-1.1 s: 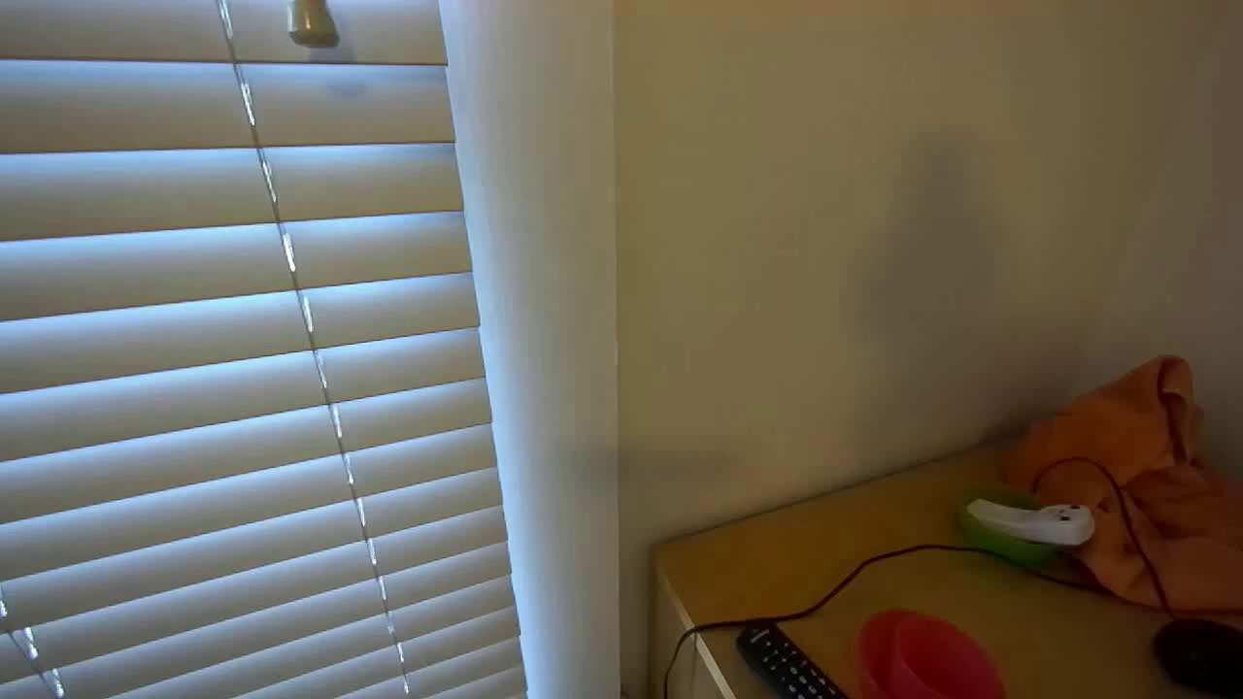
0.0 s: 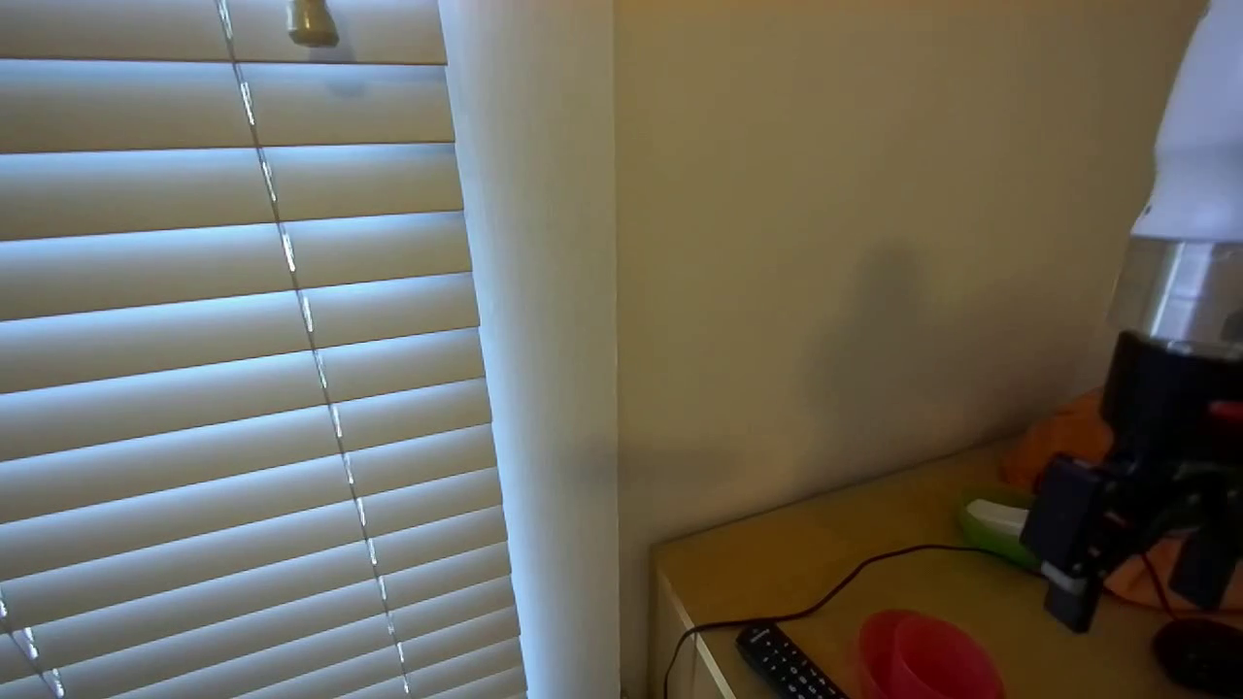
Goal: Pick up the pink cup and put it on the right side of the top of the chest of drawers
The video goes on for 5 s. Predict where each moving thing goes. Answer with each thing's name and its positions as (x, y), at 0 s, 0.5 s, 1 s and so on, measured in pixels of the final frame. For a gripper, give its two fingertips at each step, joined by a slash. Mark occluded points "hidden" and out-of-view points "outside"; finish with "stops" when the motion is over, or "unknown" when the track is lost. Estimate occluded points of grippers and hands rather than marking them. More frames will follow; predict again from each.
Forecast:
pink plastic cup: (944, 672) (944, 672) (944, 672) (944, 672) (944, 672) (946, 620) (1058, 537) (1083, 523) (1167, 544) (1185, 548) hidden
gripper: (1189, 591)/(1072, 611) (1083, 664)/(973, 671) (1050, 638)/(947, 641) (1006, 643)/(934, 644) (991, 673)/(953, 672) (980, 620)/(975, 620) (1128, 527)/(1121, 526) (1127, 525)/(1120, 524) (1223, 556)/(1215, 555) outside outside

